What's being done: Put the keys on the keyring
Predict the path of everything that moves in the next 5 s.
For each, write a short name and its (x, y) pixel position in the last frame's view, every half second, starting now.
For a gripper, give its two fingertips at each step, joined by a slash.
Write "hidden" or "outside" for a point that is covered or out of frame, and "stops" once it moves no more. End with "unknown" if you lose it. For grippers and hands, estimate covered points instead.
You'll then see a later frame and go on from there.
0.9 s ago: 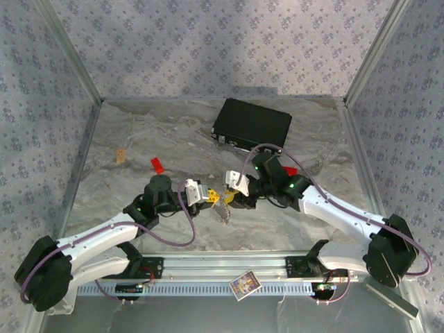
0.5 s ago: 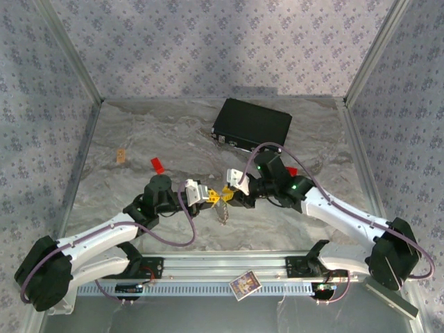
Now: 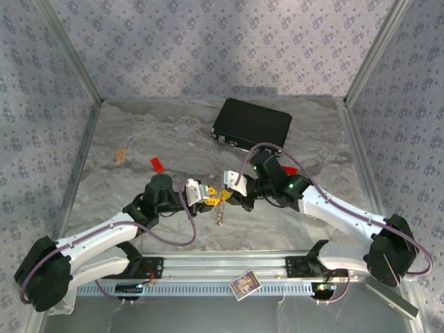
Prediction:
large metal keyring plate: (220, 211) (218, 211) (220, 211) (219, 212) (217, 211) (216, 211) (218, 209) (221, 206) (223, 189) (180, 197) (194, 197)
key with red tag: (221, 203) hidden hidden (219, 200) (216, 201) (214, 202) hidden hidden hidden (173, 191) hidden
robot's left gripper: (218, 195)/(219, 200) (217, 195)/(218, 199) (217, 199)/(217, 199) (216, 199)/(216, 199) (215, 198)/(215, 198) (215, 196)/(215, 197) (214, 199)/(214, 199) (215, 191)/(217, 201) (176, 161)/(196, 178) (120, 155)/(148, 157) (128, 162)/(154, 162)
robot's right gripper: (222, 198)/(222, 197) (221, 198)/(221, 198) (223, 198)/(224, 192) (227, 201)/(228, 194) (218, 207)/(220, 197) (217, 202)/(217, 200) (223, 197)/(223, 197) (222, 194)/(222, 193) (215, 181)/(215, 181) (177, 180)/(177, 180) (217, 186)/(217, 186)

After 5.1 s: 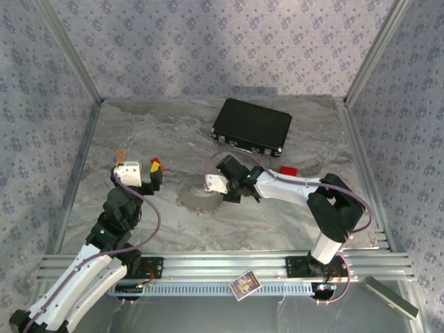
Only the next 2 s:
large metal keyring plate: (200, 197) (210, 200) stops
robot's right gripper: (224, 189)/(224, 189) (244, 208)/(244, 203) (273, 166)/(282, 159) (297, 167)/(307, 166) (299, 159)/(310, 159)

